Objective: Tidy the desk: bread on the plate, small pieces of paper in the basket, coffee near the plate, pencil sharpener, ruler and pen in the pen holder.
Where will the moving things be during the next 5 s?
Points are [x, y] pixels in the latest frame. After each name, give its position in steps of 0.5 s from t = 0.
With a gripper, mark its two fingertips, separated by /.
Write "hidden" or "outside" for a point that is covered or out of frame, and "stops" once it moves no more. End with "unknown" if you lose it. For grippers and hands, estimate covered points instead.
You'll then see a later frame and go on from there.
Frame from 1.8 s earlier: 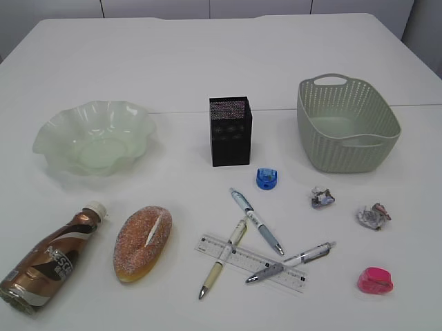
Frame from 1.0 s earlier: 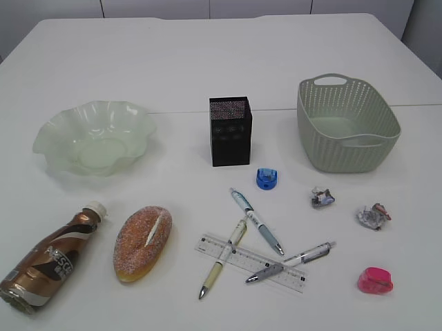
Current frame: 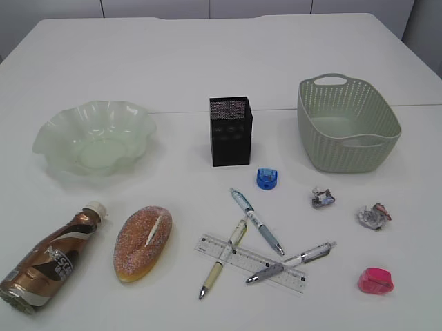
sugared bread roll: [142, 243] [142, 243] [142, 243] [142, 243] [142, 243] [142, 243] [142, 243] [141, 244] [138, 247] [134, 250] [122, 229]
robot's left gripper: outside outside outside [74, 144]/[115, 151] [96, 193]/[135, 205] [108, 213]/[151, 226] [119, 227]/[159, 240] [126, 227]/[164, 239] [127, 237]/[160, 248] [125, 248]/[140, 254] [121, 236]/[136, 241]

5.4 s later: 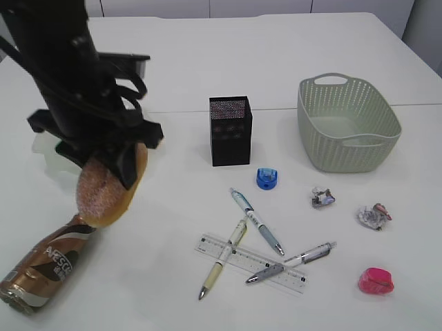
sugared bread roll: [113, 179] [36, 99] [56, 35] [71, 77] [86, 100] [97, 118] [87, 126] [97, 141] stops
robot's left gripper: [105, 176]/[123, 179] [29, 91]/[49, 98] [46, 26]/[66, 28] [63, 75]/[79, 77] [88, 120]/[102, 122] [88, 117]/[113, 119] [74, 122]/[107, 122] [70, 120]/[104, 122] [19, 91]/[61, 94] [18, 93]/[60, 97] [14, 61]/[54, 62]
robot's right gripper: outside outside outside outside outside outside outside outside outside outside [397, 181]/[440, 179]

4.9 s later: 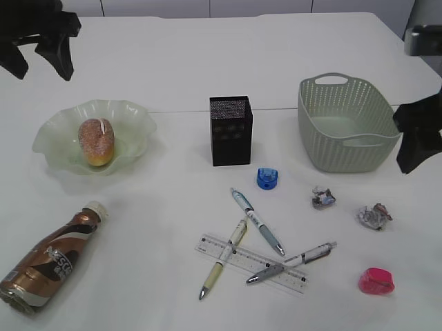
larger crumpled paper ball: [374, 217] [374, 217] [374, 217] [374, 217] [374, 217] [374, 217] [374, 217] [376, 217] [377, 216] [379, 207] [381, 198]
robot's left gripper: [22, 72]/[60, 74] outside/[35, 75] outside/[14, 75] stops
robot's right gripper: [405, 167]/outside [384, 205]/[426, 203] [368, 200]/[406, 197] [362, 209]/[397, 205] [359, 215]/[393, 211] [361, 213]/[394, 208] [360, 216]/[394, 210] [359, 224]/[393, 218] [369, 222]/[382, 220] [375, 215]/[377, 215] [377, 200]/[379, 199]

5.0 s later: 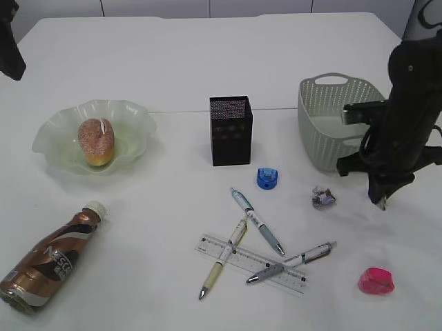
larger crumpled paper ball: [381, 198] [384, 153] [381, 100] [366, 88] [348, 82] [352, 90] [352, 125] [353, 137] [354, 137] [354, 137] hidden
robot's right gripper: [377, 200]/[379, 199] [384, 163]/[386, 162] [378, 101]/[380, 101] [362, 87]/[364, 87] [347, 82]/[348, 82] [352, 92]/[356, 92] [338, 93]/[368, 91] [332, 92]/[357, 82] [320, 107]/[326, 87] [322, 135]/[323, 114] [329, 167]/[327, 146]

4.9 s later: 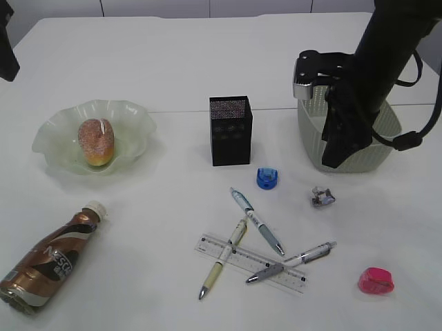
grey-green plastic basket: [349, 124] [349, 124] [349, 124] [346, 119] [343, 114] [342, 113] [342, 116] stops
robot's right gripper: [330, 163]/[328, 142] [325, 190]/[323, 171] [324, 202]/[322, 182] [319, 202]/[318, 182] [319, 207]/[318, 188] [320, 197]/[320, 177] [319, 180]/[320, 160] [322, 173]/[323, 153] [319, 165]/[322, 146] [324, 175]/[326, 154] [331, 190]/[332, 169]

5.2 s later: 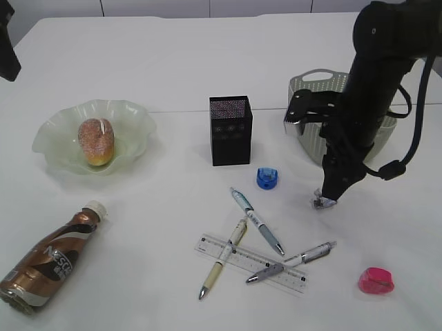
robot's right gripper: [330, 195]/[331, 174] [328, 208]/[329, 188] [327, 213]/[328, 192] [324, 216]/[326, 195] [325, 210]/[326, 189] [330, 209]/[330, 188] [331, 211]/[331, 189] [329, 208]/[329, 187] [328, 211]/[328, 190] [328, 208]/[328, 198] [327, 202]/[327, 201]

